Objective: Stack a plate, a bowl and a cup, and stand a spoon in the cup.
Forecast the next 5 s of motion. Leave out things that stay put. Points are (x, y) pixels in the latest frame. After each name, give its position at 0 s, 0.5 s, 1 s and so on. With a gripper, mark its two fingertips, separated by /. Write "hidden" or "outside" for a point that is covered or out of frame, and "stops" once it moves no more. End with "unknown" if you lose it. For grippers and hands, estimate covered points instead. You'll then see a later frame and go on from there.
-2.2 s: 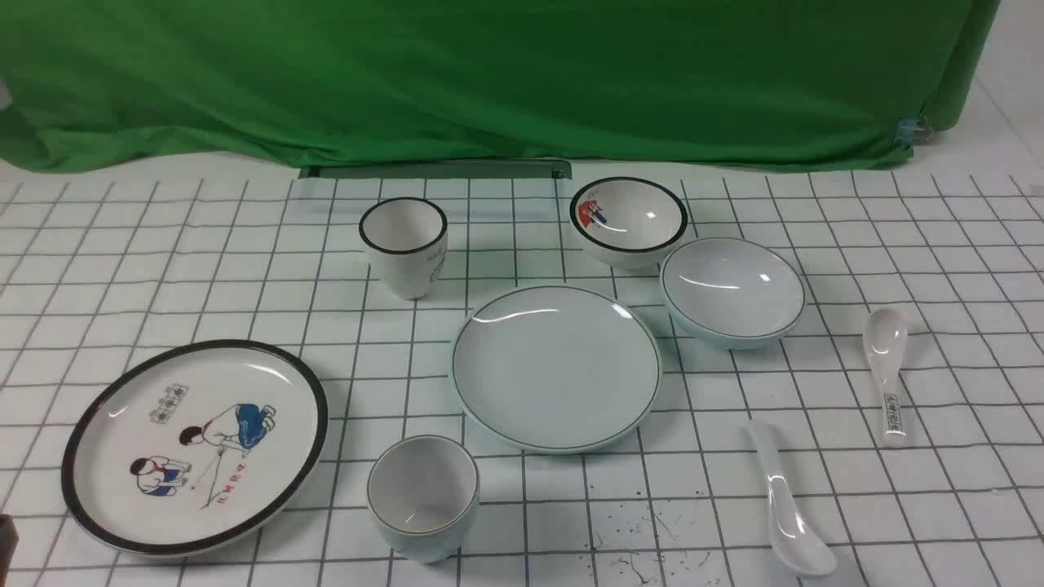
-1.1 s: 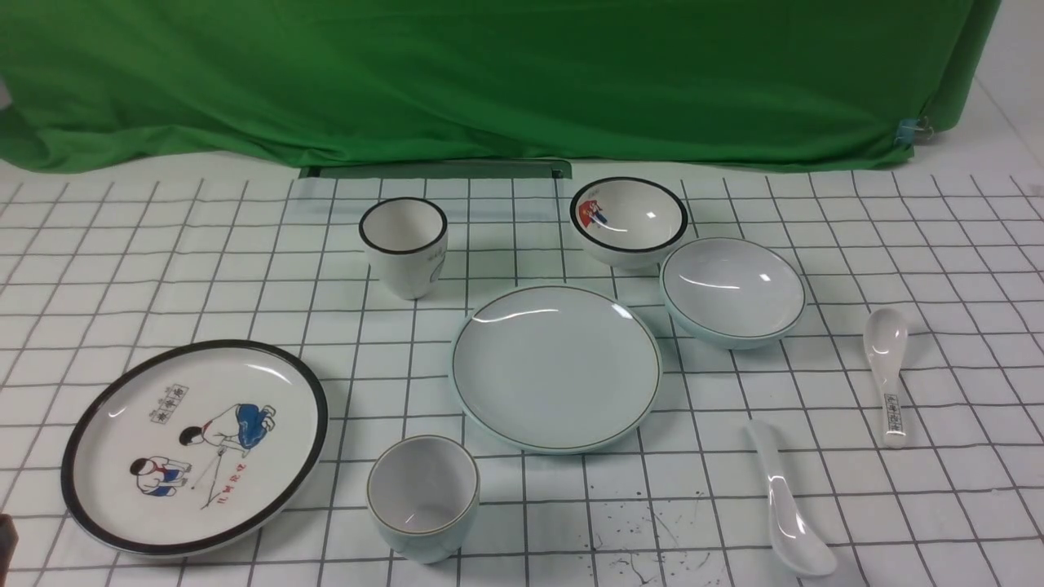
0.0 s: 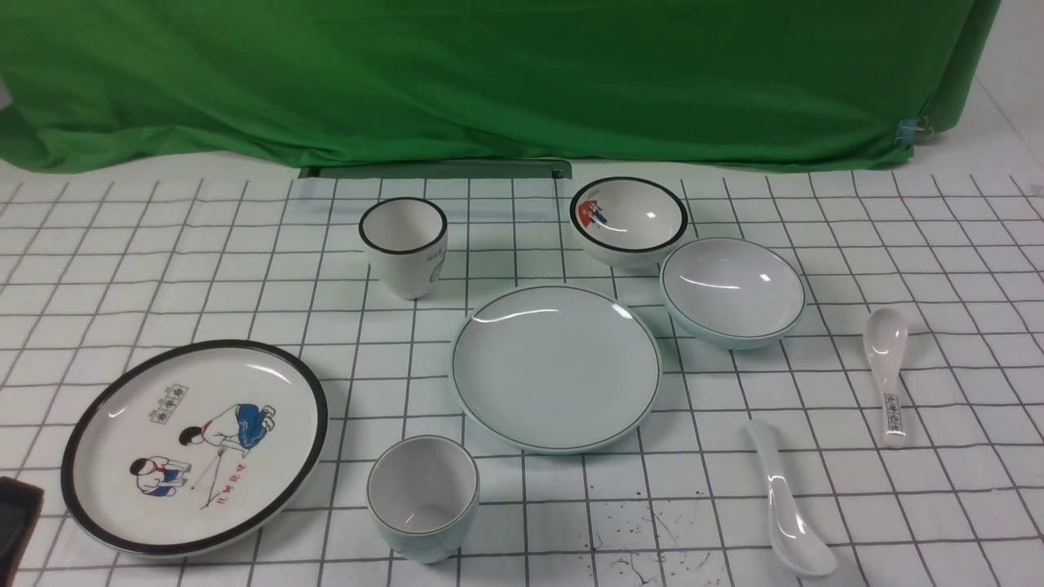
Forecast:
pale blue bowl: (732, 292) (732, 292) (732, 292) (732, 292) (731, 292) (713, 289) (648, 290) (543, 355) stops
pale blue cup: (423, 497) (423, 497) (423, 497) (423, 497) (423, 497) (423, 497) (423, 497) (423, 497) (423, 497) (450, 404) (494, 284)
robot's left gripper: (17, 495)/(17, 494) (28, 453)/(28, 452) (9, 366)/(11, 367) (302, 348)/(303, 349) (371, 339)/(372, 340) (351, 327)/(353, 328) (257, 277)/(258, 278) (284, 285)/(285, 286) (350, 412)/(411, 448) (397, 466)/(402, 469) (491, 275)/(495, 276)
robot's right gripper: outside outside outside (906, 305)/(945, 291) (783, 261)/(836, 251) (775, 269)/(782, 268) (670, 267)/(677, 264) (583, 322)/(608, 310) (719, 207)/(764, 176) (794, 199)/(842, 164) (831, 174)/(882, 136)

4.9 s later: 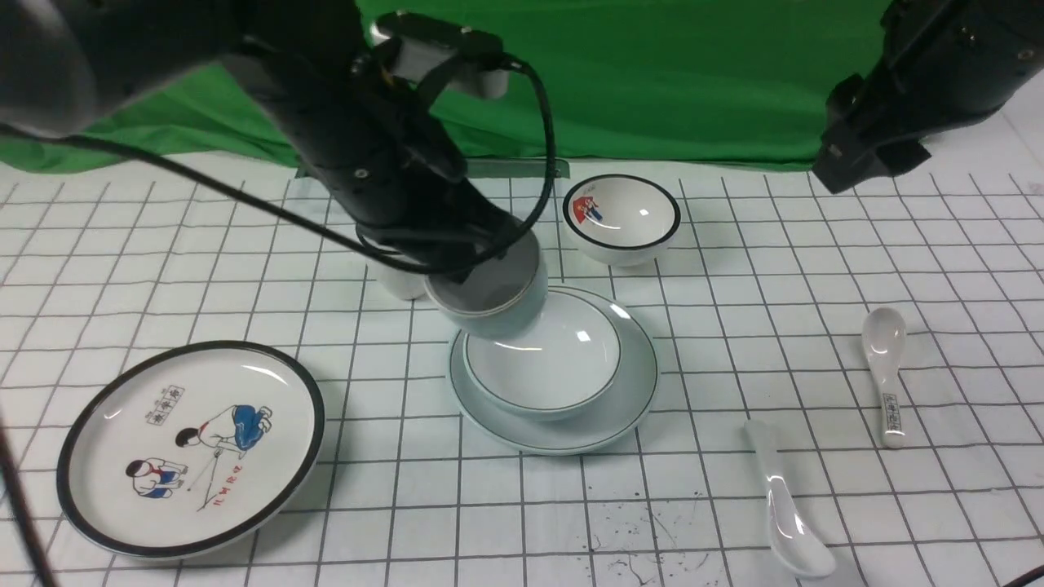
pale blue cup: (488, 279) (518, 306) (542, 328) stops
plain pale ceramic spoon: (789, 507) (789, 507) (789, 507) (789, 494) (744, 391) (558, 193) (525, 254) (530, 290) stops
robot's left gripper: (465, 269)/(469, 271) (515, 311)/(521, 313) (487, 229)/(532, 251) (346, 135)/(350, 137) (204, 308)/(205, 308) (165, 426)/(165, 426) (153, 457)/(154, 457) (151, 456)/(153, 456) (151, 455)/(152, 455) stops
robot's right gripper: (826, 174)/(877, 136) (854, 336)/(903, 299) (788, 454)/(847, 427) (727, 469)/(769, 449) (704, 320)/(722, 311) (513, 132)/(534, 121) (495, 209)/(515, 201) (522, 158)/(546, 145) (761, 172)/(763, 170) (909, 185)/(910, 184) outside

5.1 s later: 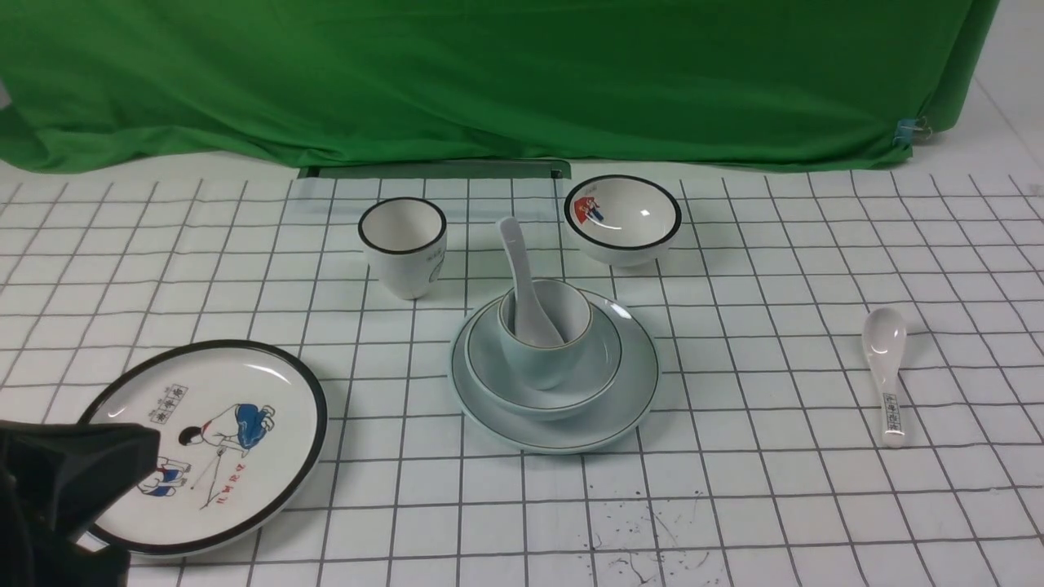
robot's left gripper: (145, 450)/(147, 451) (145, 450)/(147, 451) (145, 450)/(147, 451) (151, 444)/(152, 444) outside outside outside outside outside/(1, 534) stops

